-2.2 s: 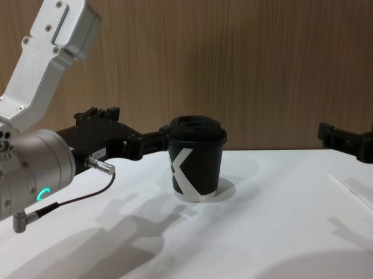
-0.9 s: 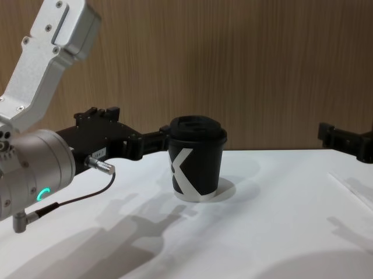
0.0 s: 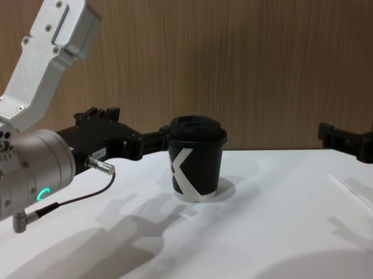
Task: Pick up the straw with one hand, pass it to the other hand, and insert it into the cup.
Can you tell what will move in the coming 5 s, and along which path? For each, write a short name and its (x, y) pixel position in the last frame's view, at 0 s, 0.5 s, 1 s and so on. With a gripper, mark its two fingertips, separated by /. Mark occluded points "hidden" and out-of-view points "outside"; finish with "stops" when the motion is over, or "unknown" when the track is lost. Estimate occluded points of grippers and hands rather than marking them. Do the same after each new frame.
right gripper: (323, 131)/(372, 125) (323, 137)/(372, 130) (327, 149)/(372, 142) (337, 166)/(372, 159) (346, 184)/(372, 176) (354, 201)/(372, 192) (361, 214)/(372, 204) (366, 222)/(372, 212) (371, 225)/(372, 216) outside outside

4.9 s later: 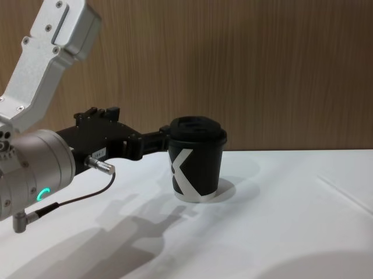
white straw: (354, 200) (352, 191) (351, 158) (340, 104) (312, 58) (280, 21) (269, 5) (272, 3) hidden hidden hidden
left gripper: (115, 113)/(166, 133) (115, 113)/(166, 133) (115, 113)/(166, 133) (115, 113)/(166, 133) (115, 113)/(166, 133) (115, 113)/(166, 133) (115, 113)/(166, 133) (116, 107)/(167, 126) (118, 91)/(170, 109) outside outside
right gripper: outside outside outside outside (362, 90)/(367, 85) (321, 45)/(328, 38) (280, 10)/(287, 5) (263, 0)/(270, 0) (257, 0)/(264, 0) stops

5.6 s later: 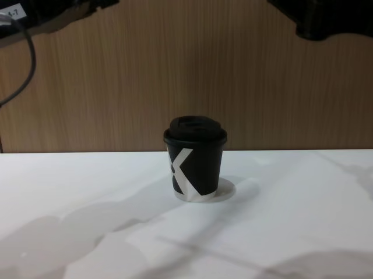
white straw: hidden hidden hidden hidden hidden hidden hidden hidden (243, 8) (239, 7) (224, 10)
right gripper: (254, 0)/(261, 0) (254, 0)/(261, 0) (254, 0)/(261, 0) (254, 0)/(261, 0) (254, 0)/(261, 0) (254, 0)/(261, 0) (254, 0)/(261, 0) (252, 0)/(262, 0) (243, 0)/(269, 0) (230, 0)/(283, 0) (221, 0)/(294, 0)

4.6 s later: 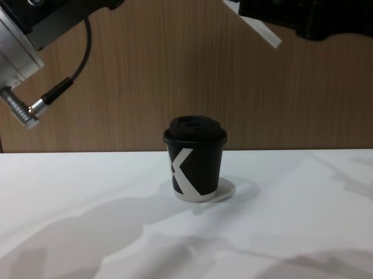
white straw: (238, 7) (221, 11) (213, 14) (211, 20) (204, 32) (196, 46) (193, 55) (194, 58) (194, 61) (196, 65) (197, 69)
left gripper: outside outside outside outside outside (190, 2)/(197, 2) (189, 9)/(197, 9) (191, 15)/(199, 15) (192, 21)/(200, 21) (194, 27)/(202, 27) (196, 32)/(204, 33)
right gripper: (227, 0)/(286, 0) (220, 0)/(296, 0) (217, 0)/(300, 0) stops

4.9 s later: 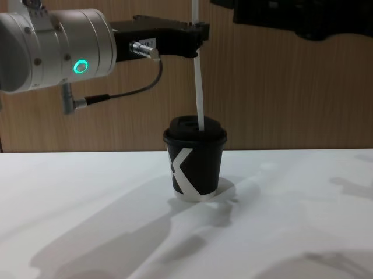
white straw: (198, 69) (195, 91) (195, 111) (195, 115) stops
left gripper: (196, 31)/(205, 32) (194, 34)/(207, 37) (188, 34)/(217, 41) (180, 28)/(221, 39) (175, 19)/(221, 33) (169, 10)/(220, 26) (170, 8)/(224, 25) (165, 22)/(218, 41) (158, 37)/(210, 58) (157, 41)/(207, 62) (156, 44)/(206, 66)
right gripper: (217, 0)/(300, 0) (217, 0)/(300, 0) (217, 0)/(300, 0) outside outside outside (255, 0)/(323, 0) (235, 0)/(303, 0) (241, 0)/(309, 0) (245, 0)/(312, 0) (247, 0)/(315, 0)

